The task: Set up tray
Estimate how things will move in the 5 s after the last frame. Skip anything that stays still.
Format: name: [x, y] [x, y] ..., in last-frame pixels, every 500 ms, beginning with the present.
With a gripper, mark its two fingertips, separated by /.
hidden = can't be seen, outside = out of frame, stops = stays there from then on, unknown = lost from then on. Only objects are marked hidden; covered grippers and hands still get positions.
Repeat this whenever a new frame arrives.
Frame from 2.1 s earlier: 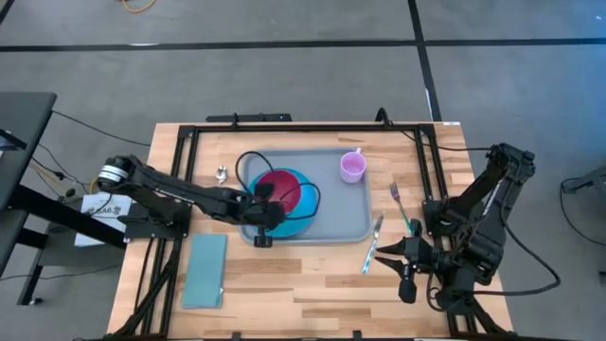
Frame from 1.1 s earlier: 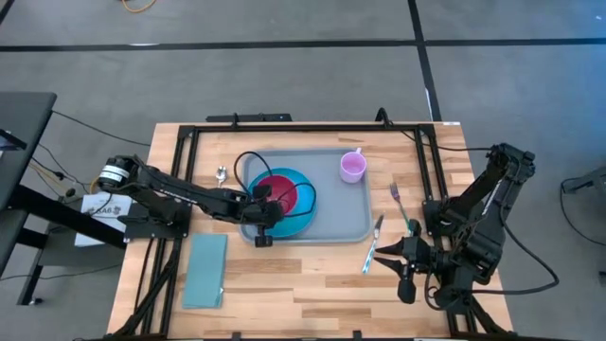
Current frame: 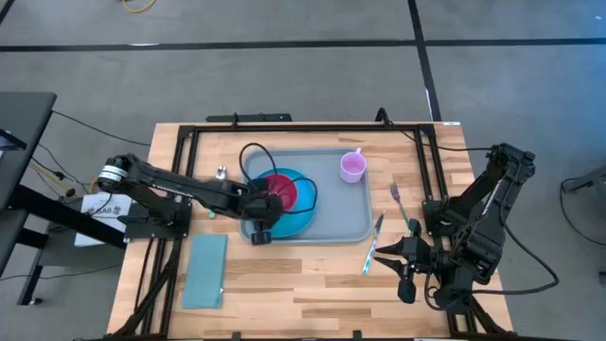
folded teal napkin: [205, 271] [205, 271] [205, 271] [205, 271] [205, 271] [205, 270] [205, 268] [243, 269] [286, 254] [303, 210] [323, 201]
robot's left gripper: [273, 210]/[274, 219] [222, 236]/[225, 245] [210, 252]/[216, 259] [218, 263]/[225, 267] [219, 262]/[227, 265] [214, 258]/[220, 262] [220, 259]/[221, 259] [252, 264]/[252, 264] [291, 244]/[291, 244] [311, 193]/[311, 193] [337, 191]/[337, 192]
robot's right gripper: [375, 258]/[376, 251] [375, 258]/[376, 251] [373, 255]/[374, 248] [363, 235]/[365, 229] [356, 219]/[359, 213] [341, 234]/[342, 228] [335, 235]/[336, 229] [335, 238]/[336, 232] [349, 251]/[350, 244] [357, 264]/[357, 257] [358, 264]/[357, 257]

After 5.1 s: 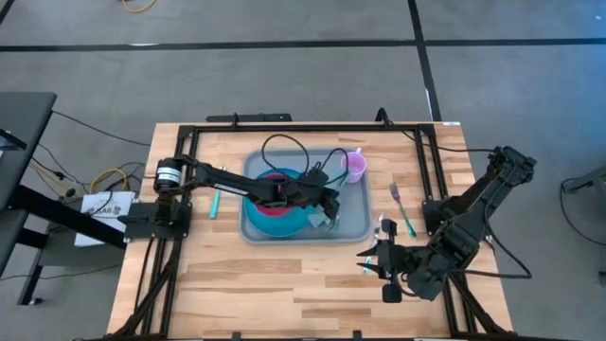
robot's left gripper: [338, 191]/[339, 192] [346, 194]/[348, 198] [339, 198]/[342, 201] [339, 203]/[339, 203] [340, 203]/[340, 203] [314, 190]/[314, 190] [249, 201]/[249, 201] [235, 209]/[235, 209] stops
robot's right gripper: [358, 263]/[358, 257] [358, 263]/[358, 257] [358, 264]/[358, 257] [358, 263]/[358, 257] [357, 263]/[357, 257] [364, 225]/[366, 219] [342, 213]/[345, 208] [339, 204]/[342, 200] [337, 202]/[340, 198] [330, 202]/[332, 198] [324, 201]/[327, 198]

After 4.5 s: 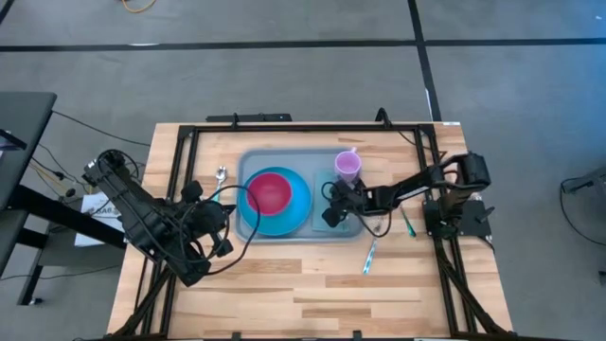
robot's left gripper: [235, 206]/[235, 206] [235, 206]/[235, 206] [236, 206]/[236, 206] [235, 207]/[236, 207] [235, 209]/[235, 209] [235, 210]/[235, 210] [235, 210]/[235, 210] [235, 210]/[235, 210] [233, 215]/[233, 215] [229, 229]/[229, 229] [229, 234]/[229, 234]
robot's right gripper: [330, 202]/[332, 198] [324, 201]/[327, 198] [322, 199]/[325, 195] [317, 203]/[320, 199] [324, 205]/[327, 201] [355, 185]/[358, 181] [363, 192]/[366, 189] [357, 205]/[360, 202] [344, 202]/[346, 198] [340, 198]/[342, 195] [338, 195]/[340, 191]

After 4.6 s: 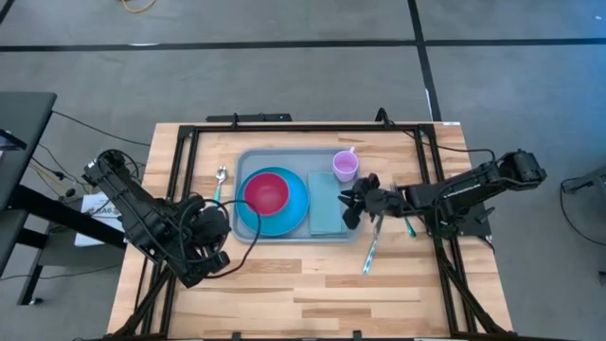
robot's right gripper: [338, 197]/[341, 193] [338, 195]/[341, 192] [338, 197]/[341, 193] [336, 203]/[339, 199] [335, 200]/[337, 196] [338, 203]/[340, 199] [364, 203]/[367, 199] [384, 209]/[387, 206] [393, 208]/[397, 205] [393, 209]/[397, 205] [398, 212]/[402, 209]

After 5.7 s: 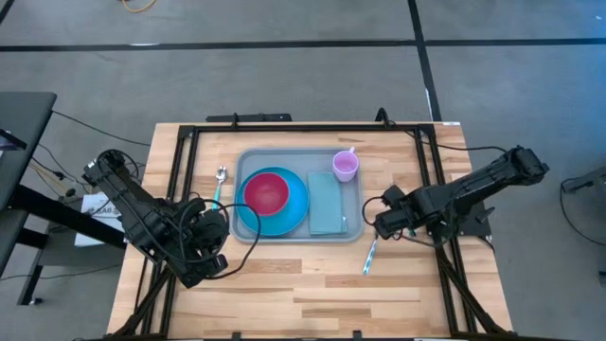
teal-handled fork: [402, 209] [402, 209] [402, 209] [402, 209] [402, 209] [396, 215] [354, 215] [326, 197] [321, 200] stops
robot's right gripper: [392, 216]/[396, 213] [398, 210]/[401, 206] [403, 208]/[407, 205] [401, 207]/[405, 204] [400, 208]/[403, 206] [392, 215]/[392, 215] [345, 208]/[345, 208] [323, 192]/[323, 192] [316, 195]/[317, 195] [316, 193]/[319, 193] [300, 204]/[303, 202]

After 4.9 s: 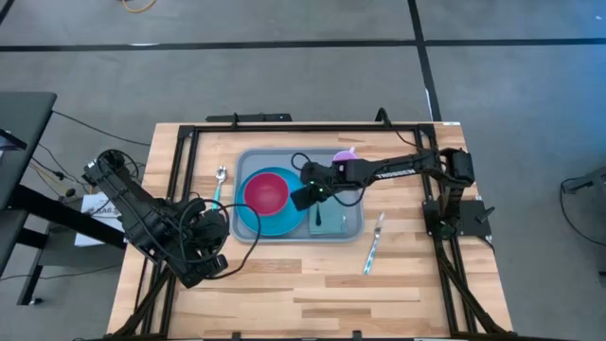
robot's left gripper: [229, 234]/[229, 234] [235, 223]/[235, 223] [243, 233]/[243, 233] [240, 225]/[240, 225] [216, 214]/[217, 215] [199, 198]/[205, 203] [212, 196]/[221, 201] [217, 185]/[226, 188] [218, 183]/[223, 184] [220, 181]/[220, 181] [215, 182]/[215, 182]
robot's right gripper: [303, 200]/[306, 199] [323, 201]/[325, 198] [368, 202]/[370, 198] [370, 206]/[372, 203] [367, 210]/[369, 207] stops

